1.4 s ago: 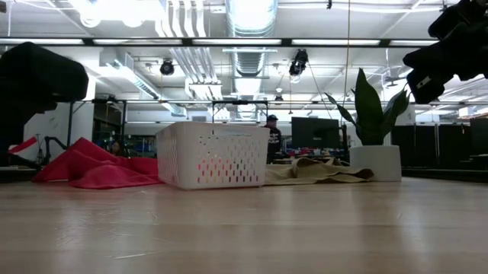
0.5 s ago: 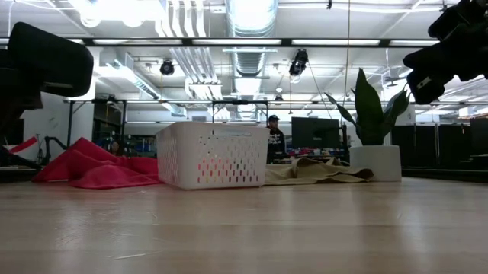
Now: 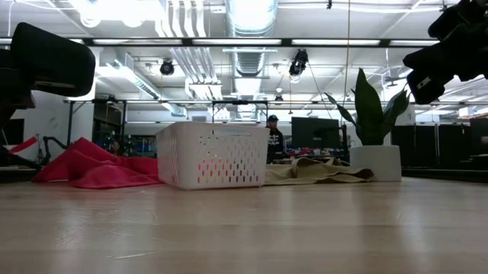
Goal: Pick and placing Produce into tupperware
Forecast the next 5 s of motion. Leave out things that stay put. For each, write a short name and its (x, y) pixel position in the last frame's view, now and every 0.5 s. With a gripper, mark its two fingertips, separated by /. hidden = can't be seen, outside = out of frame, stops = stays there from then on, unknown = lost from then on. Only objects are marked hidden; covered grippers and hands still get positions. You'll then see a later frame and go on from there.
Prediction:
round peach-colored fruit: hidden hidden hidden (178, 56) (208, 90) (213, 114) (215, 122) (217, 140) (218, 158) stops
robot's left gripper: outside outside (69, 102)/outside (197, 63)/(167, 76) (222, 95)/(210, 102) (218, 114)/(208, 119) (219, 126)/(211, 131) (221, 125)/(214, 131) (239, 94)/(237, 80) outside outside

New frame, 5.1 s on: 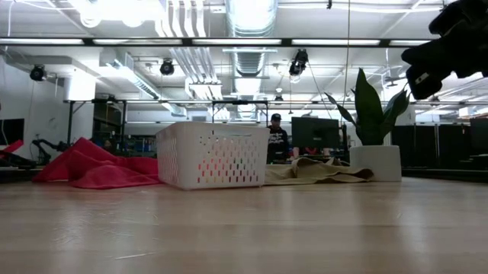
robot's left gripper: outside outside outside (109, 9)/(109, 9) (111, 43)/(111, 43) (113, 60)/(113, 60) (115, 64)/(115, 64) (115, 65)/(115, 65) (112, 64)/(112, 64) (106, 63)/(106, 63) (106, 64)/(106, 64)
robot's right gripper: (402, 57)/(402, 57) (402, 57)/(402, 57) (402, 58)/(402, 58) (403, 61)/(403, 61) (403, 62)/(403, 62) (402, 59)/(402, 59) (385, 64)/(385, 64) (377, 74)/(377, 74) (382, 73)/(382, 73) stops

